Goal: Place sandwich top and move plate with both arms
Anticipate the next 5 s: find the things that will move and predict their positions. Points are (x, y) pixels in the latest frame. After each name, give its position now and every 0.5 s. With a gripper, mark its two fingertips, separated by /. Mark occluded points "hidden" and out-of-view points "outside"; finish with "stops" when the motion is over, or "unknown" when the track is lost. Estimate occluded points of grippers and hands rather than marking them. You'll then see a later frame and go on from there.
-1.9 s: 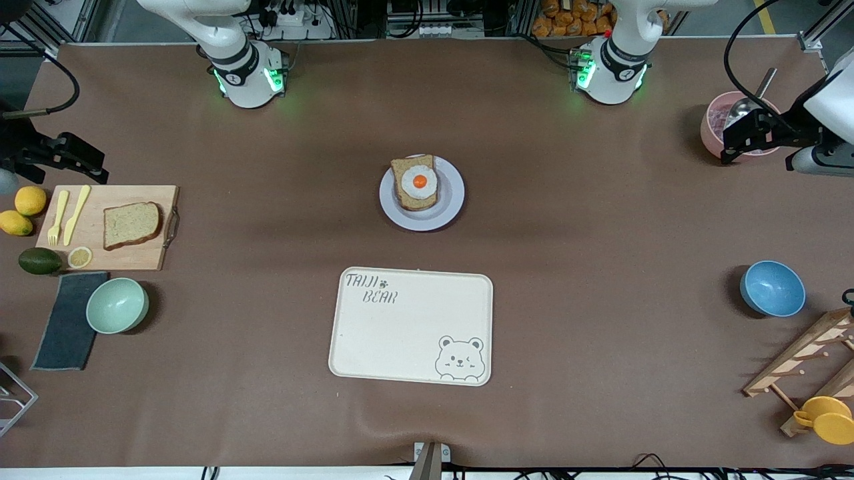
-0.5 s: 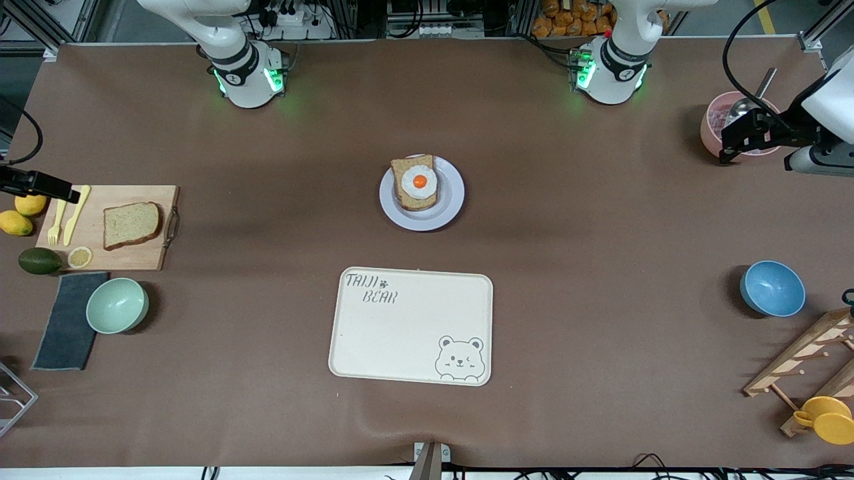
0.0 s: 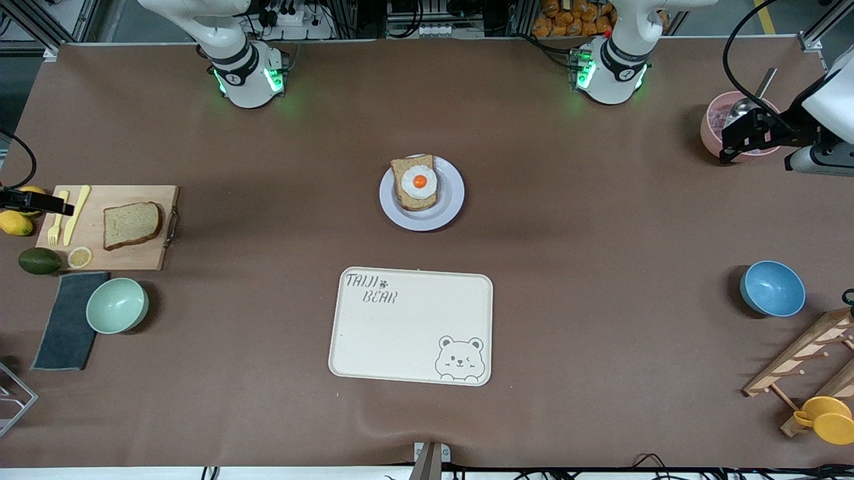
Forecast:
plain bread slice: (132, 224) (132, 224) (132, 224) (132, 224) (132, 224) (132, 224) (131, 226) (138, 230) (158, 233) (211, 231) (279, 223)
robot's right gripper: (29, 207)/(70, 210) (39, 221)/(75, 219) (64, 231)/(92, 225) (88, 235)/(107, 229) (98, 233)/(111, 229) (108, 233)/(112, 232) (107, 234)/(109, 233) (103, 239)/(105, 238) (128, 239)/(130, 238) (184, 238)/(186, 238) (253, 232)/(255, 231)

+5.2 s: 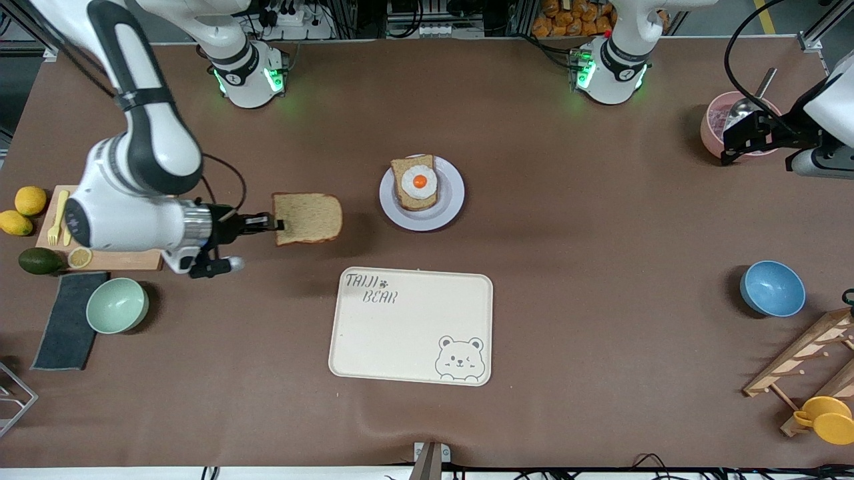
plain bread slice: (307, 219) (380, 198) (400, 192) (418, 187) stops
robot's left gripper: (725, 161)/(784, 166) (724, 161)/(783, 166) (723, 162)/(782, 167) (721, 163)/(779, 169) (703, 170)/(757, 177) (663, 187)/(708, 193) (622, 193)/(657, 205) (573, 189)/(600, 206) (508, 191)/(533, 206) (475, 187)/(495, 202) (461, 185)/(479, 201)
robot's right gripper: (281, 225)/(283, 224) (353, 205)/(355, 204) (380, 190)/(382, 190) (399, 187)/(401, 187) (393, 189)/(398, 189) (371, 183)/(400, 185) (300, 195)/(333, 201) (198, 213)/(234, 218) (118, 203)/(161, 208) (81, 183)/(130, 185) (73, 181)/(124, 182)

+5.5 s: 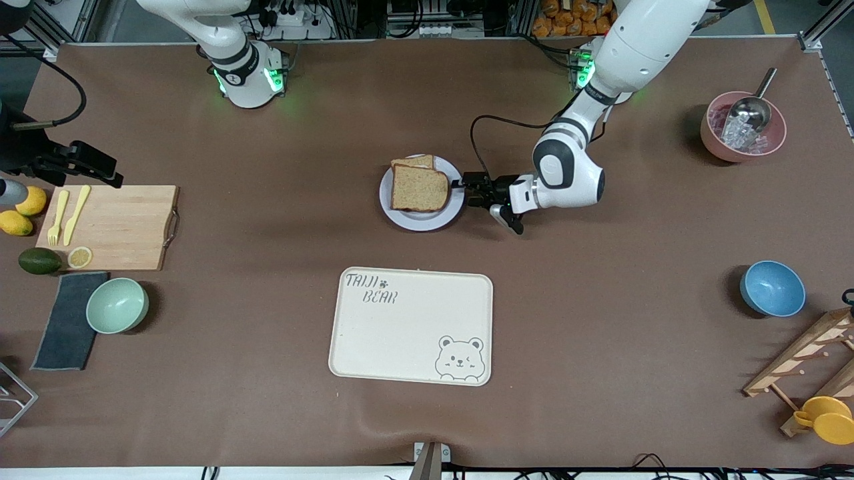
plain bread slice: (420, 188) (420, 188) (419, 188) (417, 188) (415, 197) (408, 214) (404, 242) (402, 276) (400, 294) (397, 310) (395, 325)
round white plate: (422, 192) (422, 192) (421, 192) (420, 192) (417, 199) (413, 214) (409, 240) (406, 272) (404, 290) (401, 305) (399, 320)
bread slice with fried egg: (415, 183) (415, 183) (414, 182) (413, 182) (410, 189) (404, 203) (398, 227) (392, 257) (389, 276) (387, 292) (384, 308)
robot's left gripper: (452, 185)/(468, 201) (448, 186)/(464, 201) (447, 189)/(456, 198) (449, 193)/(450, 194) (448, 197)/(449, 198) (443, 209)/(444, 209) (441, 228)/(442, 229) (439, 257)/(439, 257) (435, 296)/(436, 296) (429, 304)/(430, 304) (428, 301)/(429, 301)

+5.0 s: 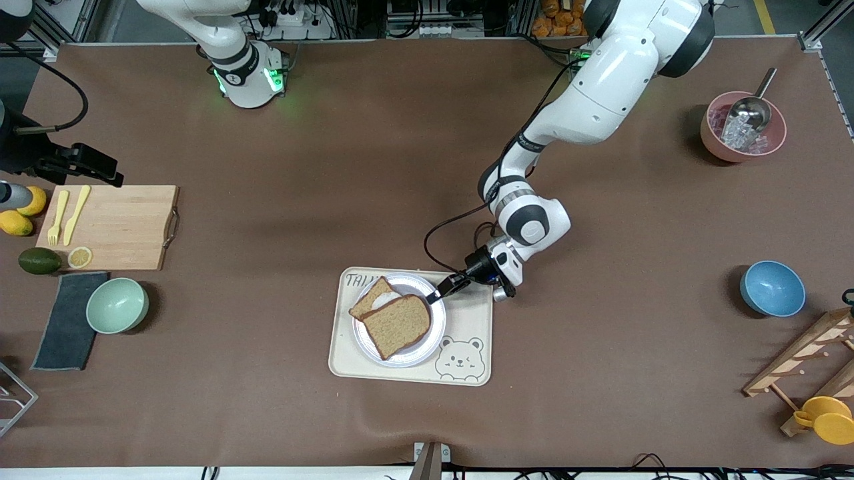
robot's left gripper: (428, 301)/(429, 301) (431, 306)/(439, 305) (447, 314)/(464, 315) (468, 324)/(489, 326) (491, 327)/(518, 328) (521, 323)/(552, 324) (555, 309)/(589, 315) (584, 304)/(619, 317) (605, 296)/(638, 310) (628, 281)/(664, 293) (656, 258)/(697, 265)

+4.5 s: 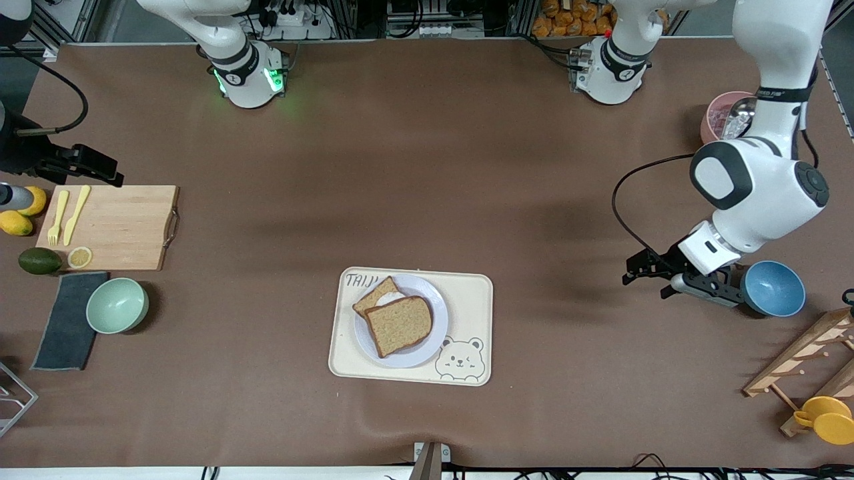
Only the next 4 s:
robot's left gripper: (626, 282)/(662, 294) (654, 260)/(694, 268) (670, 223)/(716, 227) (654, 184)/(703, 188) (682, 180)/(733, 185) (694, 172)/(747, 178) (669, 175)/(723, 177) (673, 177)/(728, 180) (677, 176)/(732, 183)

